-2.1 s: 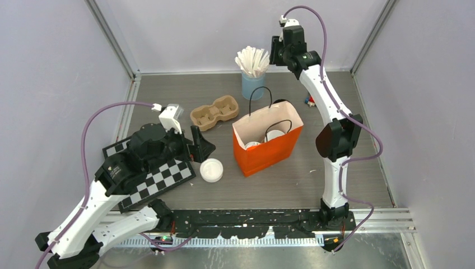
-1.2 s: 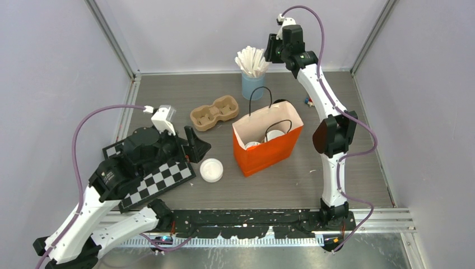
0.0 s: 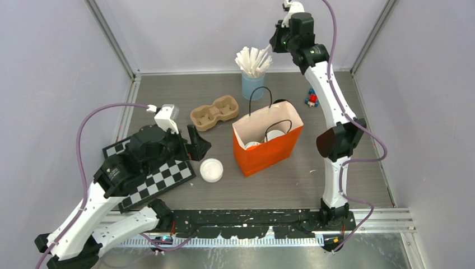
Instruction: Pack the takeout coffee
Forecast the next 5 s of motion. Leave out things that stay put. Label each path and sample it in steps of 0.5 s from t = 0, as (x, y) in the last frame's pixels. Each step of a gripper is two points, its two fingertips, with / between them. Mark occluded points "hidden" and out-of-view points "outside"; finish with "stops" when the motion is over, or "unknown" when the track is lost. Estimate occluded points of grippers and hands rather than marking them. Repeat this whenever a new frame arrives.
white wrapped straw: (261, 60) (273, 43) (263, 83) (268, 101) (273, 117) (278, 132) stops
robot's left gripper: (188, 141)/(211, 143) (187, 142)/(209, 146) (188, 141)/(209, 146) (188, 139)/(209, 144) (188, 139)/(209, 144) (186, 139)/(207, 145) (182, 146)/(203, 150) (176, 151)/(197, 154) (177, 156)/(197, 157) stops
robot's right gripper: (270, 42)/(270, 42) (290, 29)/(290, 29) (296, 65)/(296, 65) (281, 99)/(281, 99) (282, 106)/(284, 106) (281, 80)/(289, 80) (260, 70)/(268, 69) (258, 63)/(263, 61) (256, 65)/(260, 63) stops

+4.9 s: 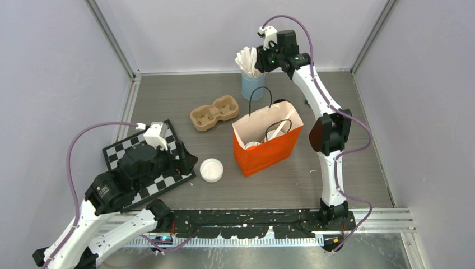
white wrapped straw: (257, 69) (257, 69) (257, 69) (257, 69) (257, 69) (257, 69) (257, 69) (256, 68) (256, 57) (253, 67) (250, 105)
robot's left gripper: (176, 156)/(197, 157) (178, 155)/(199, 157) (176, 154)/(198, 156) (180, 150)/(202, 153) (187, 151)/(208, 155) (187, 152)/(208, 155) (188, 151)/(209, 154) (185, 150)/(207, 153) (187, 147)/(210, 152) (188, 138)/(211, 143) (187, 135)/(210, 140)
robot's right gripper: (255, 67)/(259, 65) (255, 68)/(259, 66) (257, 62)/(257, 62) (264, 48)/(264, 48) (280, 35)/(284, 33) (260, 61)/(277, 55) (256, 67)/(267, 63) (258, 58)/(258, 58) (268, 37)/(268, 37) (274, 50)/(274, 50) (272, 80)/(272, 80)

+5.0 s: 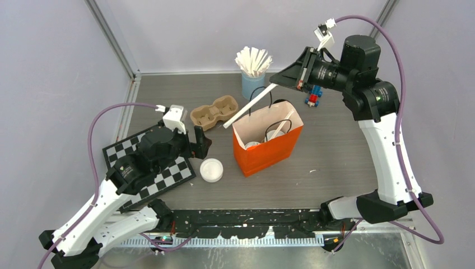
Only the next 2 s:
white wrapped straw: (250, 106) (259, 113) (262, 122) (261, 130) (263, 134)
robot's left gripper: (187, 135)/(210, 140) (188, 135)/(212, 140) (191, 135)/(214, 140) (192, 126)/(216, 131) (184, 113)/(209, 118)
robot's right gripper: (272, 79)/(272, 79) (283, 87)/(283, 87) (277, 98)/(278, 99) (285, 83)/(302, 90) (311, 92)/(330, 102)

